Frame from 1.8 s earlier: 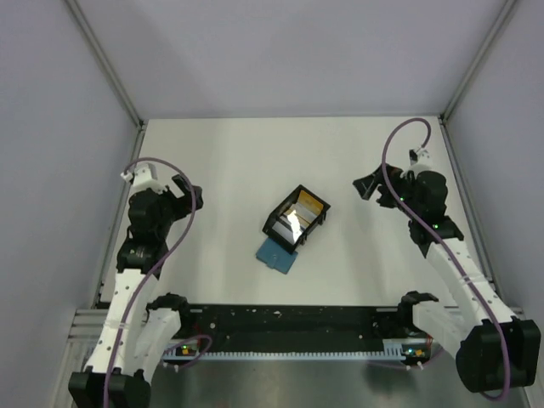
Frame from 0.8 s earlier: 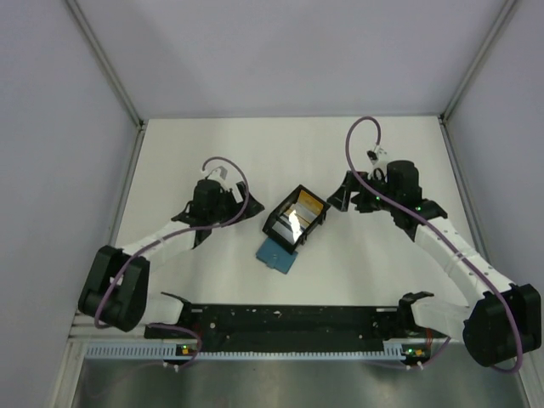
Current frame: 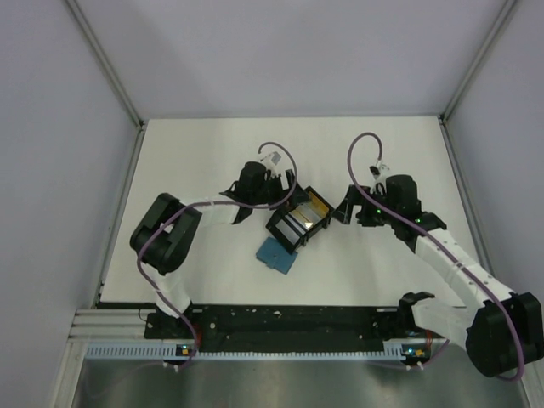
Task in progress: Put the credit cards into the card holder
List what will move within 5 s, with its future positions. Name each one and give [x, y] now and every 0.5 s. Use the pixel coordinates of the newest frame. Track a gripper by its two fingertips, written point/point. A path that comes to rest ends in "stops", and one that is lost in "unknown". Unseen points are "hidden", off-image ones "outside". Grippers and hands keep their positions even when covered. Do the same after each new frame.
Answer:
black card box: [300, 219] [305, 222] [306, 224] [310, 219] [319, 211] [323, 208] [324, 206] stops
gold credit card: [316, 205] [322, 208] [324, 209] [327, 204] [336, 196] stops
robot's left gripper: [294, 202]/[311, 198] [293, 204]/[312, 200] [265, 211]/[287, 210] [284, 220]/[301, 219] [299, 205]/[315, 202] [256, 227]/[279, 223] [260, 254]/[264, 253] [262, 261]/[270, 259] [250, 259]/[268, 255] [256, 251]/[270, 248] [266, 252]/[267, 252]
robot's right gripper: [332, 214]/[355, 215] [335, 213]/[357, 216] [312, 243]/[331, 250] [310, 214]/[330, 225] [329, 202]/[350, 214] [310, 243]/[330, 248] [289, 256]/[302, 261] [284, 251]/[293, 254] [288, 244]/[300, 243] [279, 258]/[288, 259] [276, 259]/[284, 261]

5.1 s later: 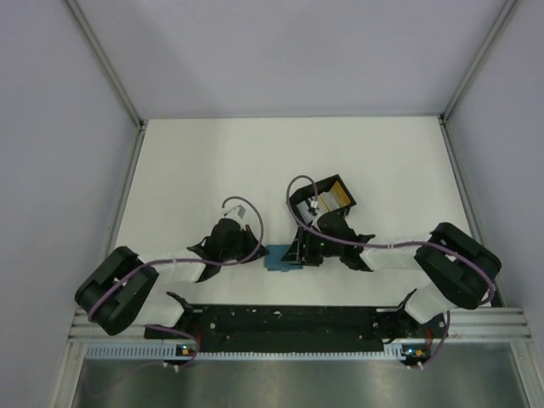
blue card holder: [283, 258] [282, 258] [280, 258] [280, 258] [280, 258] [280, 257] [280, 257] [279, 255] [280, 248] stops
robot's left gripper: [267, 252]/[267, 252] [266, 252]/[266, 252] [265, 252]/[265, 252] [264, 251]/[264, 251] [264, 251]/[264, 251] [261, 251]/[264, 250] [244, 251]/[265, 244] [256, 242]/[278, 240] [259, 248]/[273, 245] [250, 255]/[268, 250] [268, 202]/[291, 199]
robot's right gripper: [281, 259]/[290, 261] [276, 261]/[283, 263] [277, 264]/[277, 264] [277, 265]/[277, 265] [276, 267]/[276, 267] [276, 277]/[280, 270] [299, 266]/[309, 261] [288, 268]/[299, 270] [281, 251]/[293, 253] [290, 229]/[305, 228] [323, 193]/[339, 194]

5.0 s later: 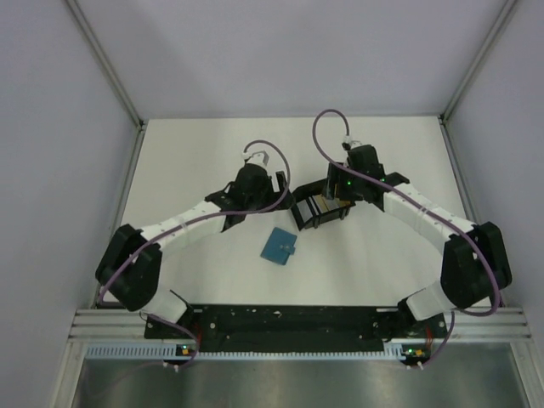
gold credit card: [340, 197] [341, 197] hidden hidden hidden hidden [345, 196] [347, 196] stops
robot's left gripper: [269, 203]/[293, 200] [280, 216]/[300, 213] [296, 215]/[299, 214] [300, 214]/[301, 214] [300, 214]/[301, 214] [299, 215]/[299, 215] [302, 214]/[302, 214] [304, 214]/[304, 214] [302, 214]/[302, 214] [302, 214]/[302, 214] [299, 212]/[311, 208]
robot's right gripper: [324, 194]/[339, 194] [332, 194]/[349, 193] [338, 197]/[350, 195] [334, 196]/[353, 191] [344, 198]/[353, 195] [346, 194]/[353, 192] [347, 194]/[355, 191] [343, 194]/[358, 189] [350, 191]/[360, 187] stops

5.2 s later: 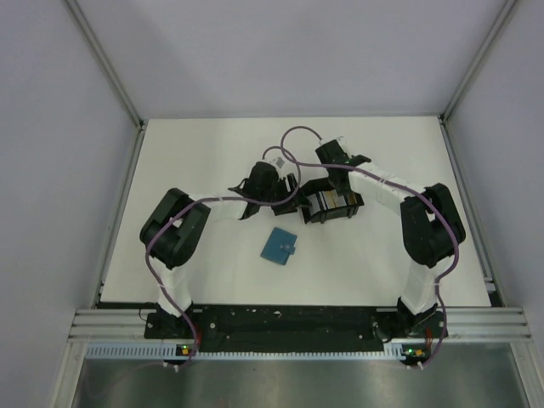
gold credit card: [351, 196] [350, 198] [351, 200] [351, 202] [351, 203] [351, 204] [350, 205] [349, 206] [349, 207] [349, 207] [348, 203]
robot's right gripper: [349, 190]/[357, 187] [346, 191]/[356, 188] [346, 192]/[360, 188] [352, 196]/[365, 192] [353, 193]/[363, 190] [356, 191]/[356, 191] [350, 194]/[350, 194] [346, 201]/[346, 201] [346, 207]/[347, 206] [348, 208]/[348, 208] [347, 197]/[347, 197]

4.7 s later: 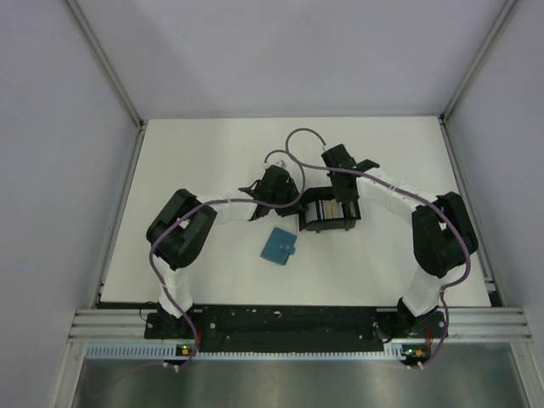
gold credit card: [349, 206] [348, 201] [339, 189] [283, 236] [287, 240] [300, 248] [300, 251] stops
robot's left gripper: [300, 210]/[306, 208] [294, 216]/[307, 210] [267, 207]/[291, 198] [220, 245]/[243, 232] [218, 251]/[242, 238] [229, 249]/[253, 242] [248, 245]/[268, 241] [257, 247]/[271, 245] [263, 249]/[268, 248] [265, 249]/[267, 249] [268, 253]/[270, 252]
robot's right gripper: [348, 199]/[348, 199] [346, 193]/[346, 193] [336, 184]/[336, 184] [280, 231]/[280, 231] [285, 232]/[285, 232] [299, 242]/[299, 242] [298, 246]/[298, 246] [300, 247]/[300, 247] stops

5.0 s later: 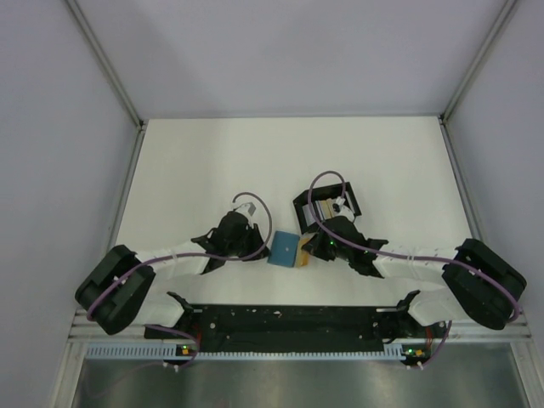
blue card holder: [284, 249] [282, 248] [277, 247] [275, 247] [266, 246] [265, 247] [280, 252] [279, 256] [272, 261] stops
gold credit card: [303, 252] [297, 250] [285, 247] [280, 247] [274, 248] [271, 248] [284, 245] [299, 250] [302, 249] [303, 252] [301, 256]
robot's left gripper: [269, 253]/[270, 253] [265, 253]/[277, 252] [259, 245]/[279, 243] [255, 244]/[275, 242] [258, 244]/[267, 242] [258, 241]/[258, 241] [266, 246]/[266, 246] [257, 252]/[257, 252] [246, 264]/[246, 264] stops
robot's right gripper: [303, 246]/[303, 246] [295, 245]/[295, 245] [282, 241]/[282, 241] [275, 239]/[275, 239] [271, 243]/[271, 243] [267, 243]/[267, 243] [282, 240]/[282, 240] [299, 245]/[299, 245] [302, 244]/[302, 244] [301, 247]/[301, 247] [299, 250]/[299, 250]

